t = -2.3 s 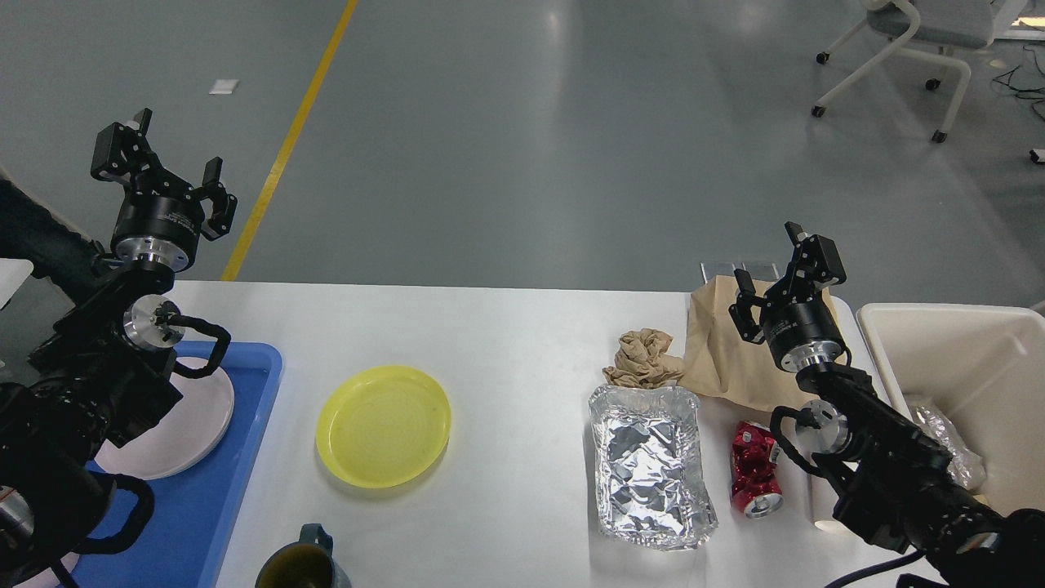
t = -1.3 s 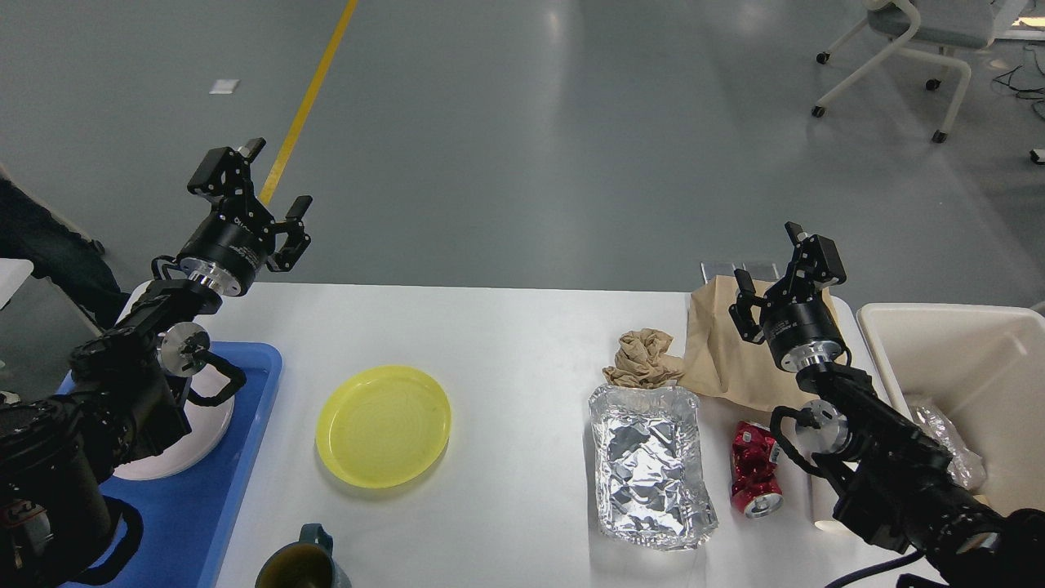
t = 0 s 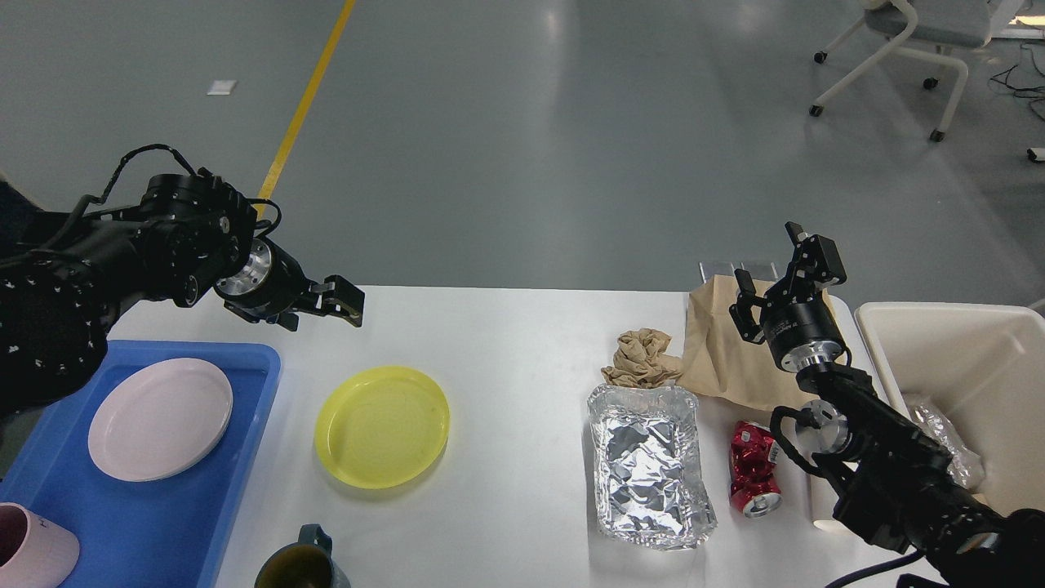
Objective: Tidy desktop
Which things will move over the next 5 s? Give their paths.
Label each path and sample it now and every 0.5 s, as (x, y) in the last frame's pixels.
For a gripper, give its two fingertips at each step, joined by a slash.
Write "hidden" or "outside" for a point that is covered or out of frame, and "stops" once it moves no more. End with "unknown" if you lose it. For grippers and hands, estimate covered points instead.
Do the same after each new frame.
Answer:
dark teal mug: (304, 570) (304, 570) (304, 570) (304, 570) (304, 570) (307, 569) (311, 568) (315, 565) (233, 539) (129, 524) (123, 534)
robot's left gripper: (356, 301)/(298, 307) (335, 397)/(269, 392) (286, 407)/(212, 399) (306, 503)/(233, 499) (292, 559)/(219, 550) (290, 572)/(223, 562) (293, 579)/(271, 576) (285, 584)/(285, 584) (190, 509)/(190, 509) (73, 538)/(73, 538) (98, 560)/(98, 560)

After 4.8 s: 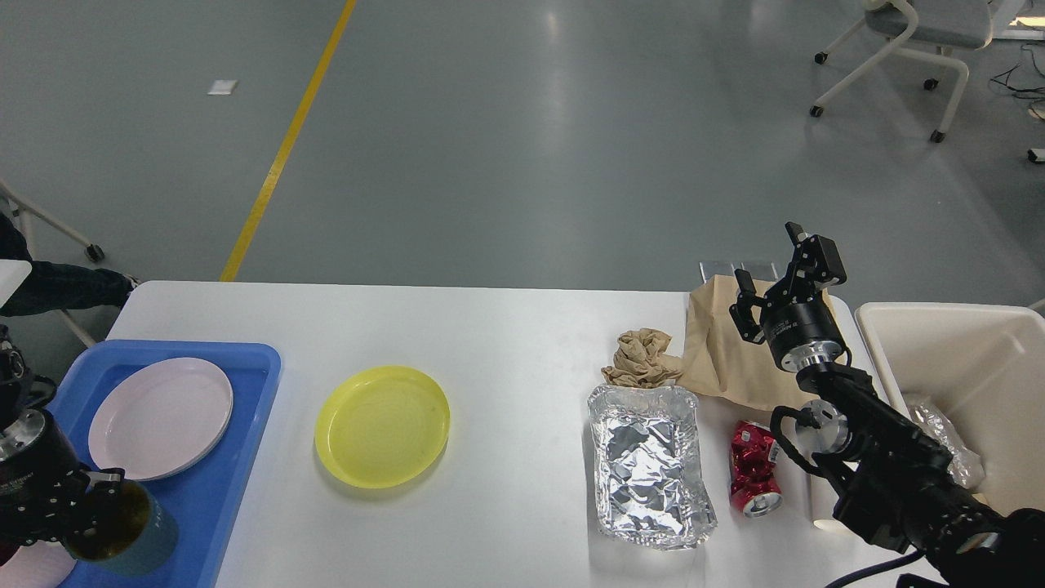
dark teal mug: (119, 526) (127, 545) (131, 554) stops
yellow plate: (384, 426) (384, 426) (384, 426) (384, 426) (384, 426) (384, 426) (384, 426) (385, 427) (389, 430) (379, 408) (358, 374)
robot's left gripper: (82, 543)/(82, 543) (112, 559)/(86, 566) (118, 544)/(35, 565) (110, 372)/(19, 373) (197, 343)/(113, 334) (341, 408)/(277, 400) (365, 399)/(307, 391) (365, 413)/(312, 411) (358, 433)/(327, 433) (327, 456)/(327, 456) (320, 438)/(320, 438)

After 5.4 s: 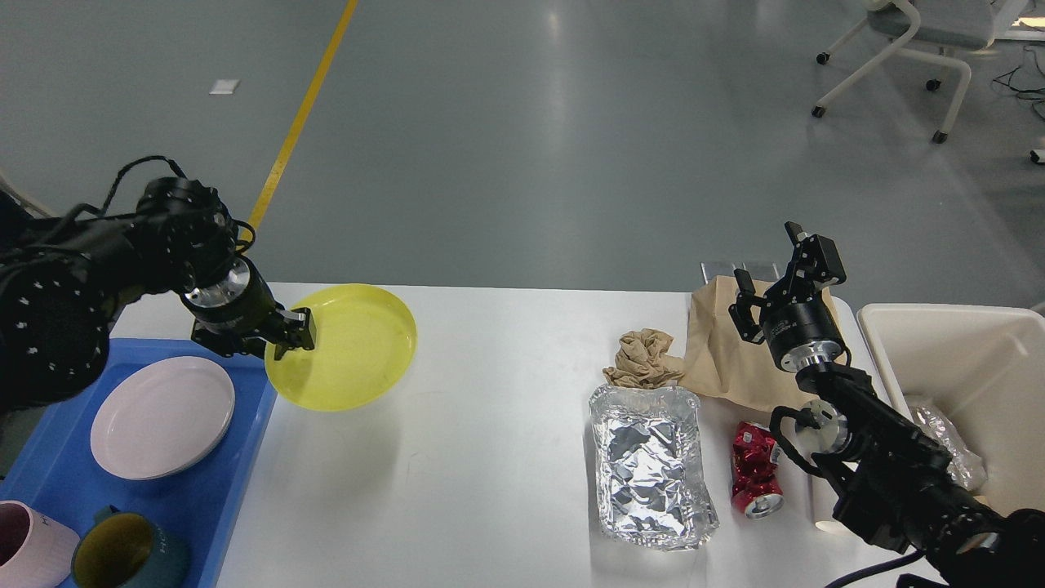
yellow plate: (341, 346) (234, 323) (186, 354) (163, 376) (153, 387) (144, 396) (146, 404) stops
robot's left gripper: (273, 344)/(273, 344) (173, 330)/(173, 330) (110, 374)/(110, 374) (89, 396)/(89, 396) (67, 404)/(66, 404) (78, 391)/(38, 404) (102, 372)/(31, 396) (169, 309)/(113, 347) (200, 272)/(188, 328) (188, 201)/(211, 260) (217, 142)/(242, 204)

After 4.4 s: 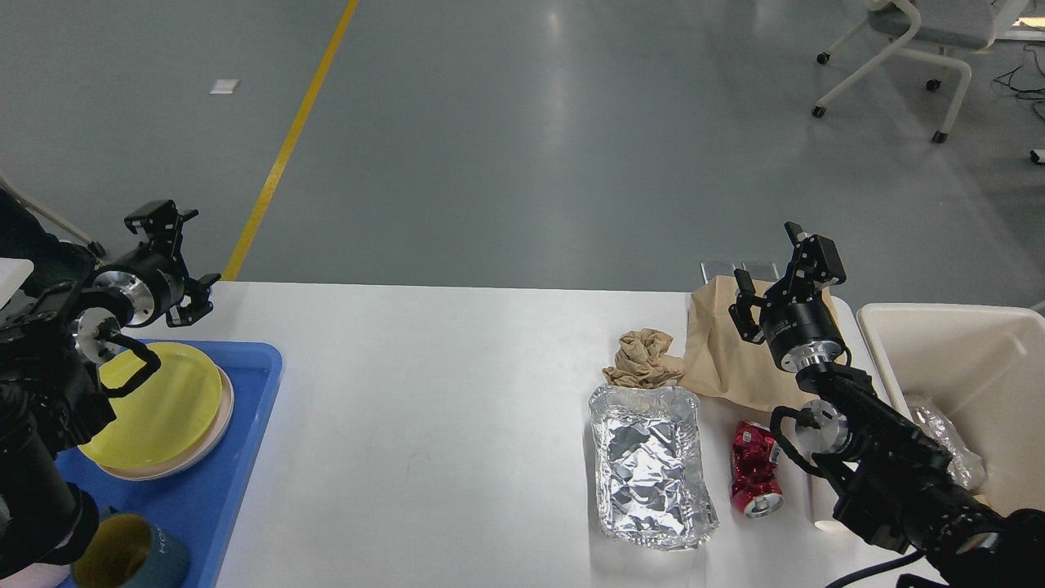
robot's left gripper: (189, 218)/(208, 277) (205, 147)/(231, 209) (247, 158)/(271, 217) (248, 132)/(286, 182) (260, 164)/(297, 212) (263, 172)/(300, 219) stops
robot's right gripper: (787, 217)/(742, 261) (787, 217)/(742, 261) (787, 217)/(742, 261) (787, 217)/(742, 261) (787, 217)/(742, 261) (787, 217)/(742, 261) (787, 217)/(742, 261) (787, 217)/(742, 261) (787, 217)/(742, 261) (788, 211)/(743, 255) (797, 194)/(751, 239)

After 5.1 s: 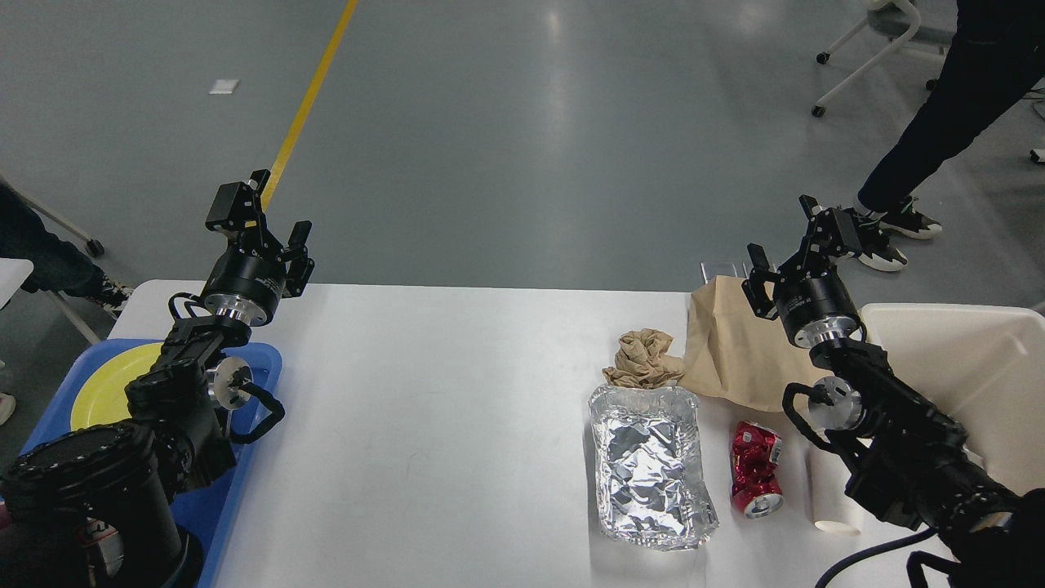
aluminium foil tray: (651, 467) (651, 467) (651, 467) (651, 467) (651, 467) (651, 467) (651, 467) (651, 467) (669, 470) (670, 443) (726, 345)
robot's right gripper: (802, 190)/(755, 235) (845, 216)/(800, 261) (870, 173)/(821, 220) (693, 197)/(713, 241) (713, 276)/(775, 278) (703, 348)/(774, 328) (687, 463)/(751, 457) (676, 452)/(724, 456) (710, 461)/(711, 461) (706, 448)/(706, 448) (746, 317)/(746, 317)

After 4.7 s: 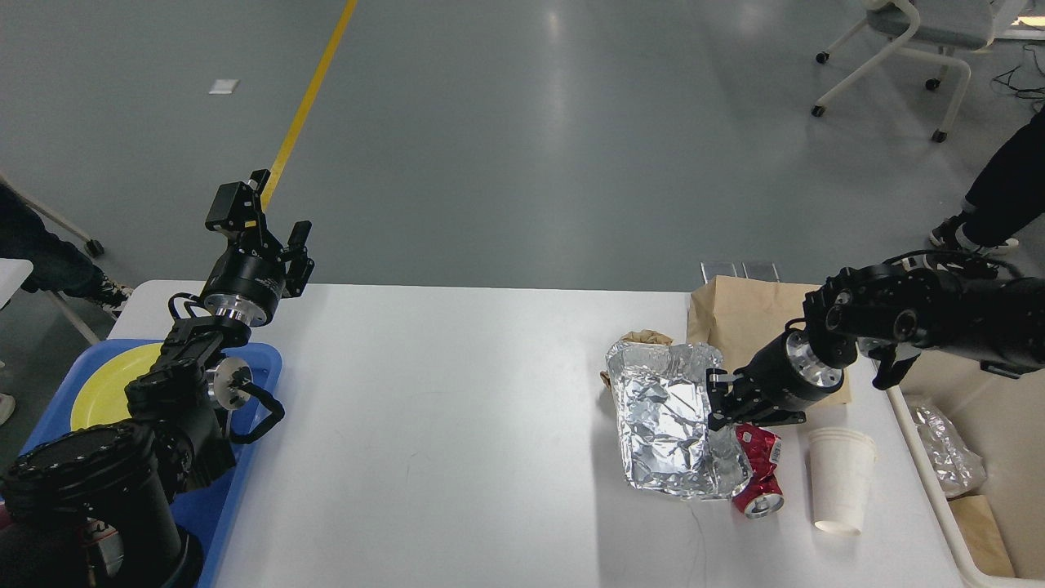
aluminium foil tray: (678, 420) (768, 280) (884, 247) (1037, 391) (1017, 479) (999, 532) stops
white paper cup: (839, 479) (839, 479) (839, 479) (839, 479) (839, 479) (839, 479) (839, 479) (839, 479) (837, 481) (840, 486) (866, 430)
robot's right gripper: (712, 421)/(712, 421) (805, 209)/(805, 209) (962, 282)/(962, 282) outside outside (838, 282)/(910, 294) (790, 279)/(877, 292) (809, 393)/(883, 410) (800, 453)/(870, 462) (820, 480)/(874, 487) (858, 443)/(858, 443)

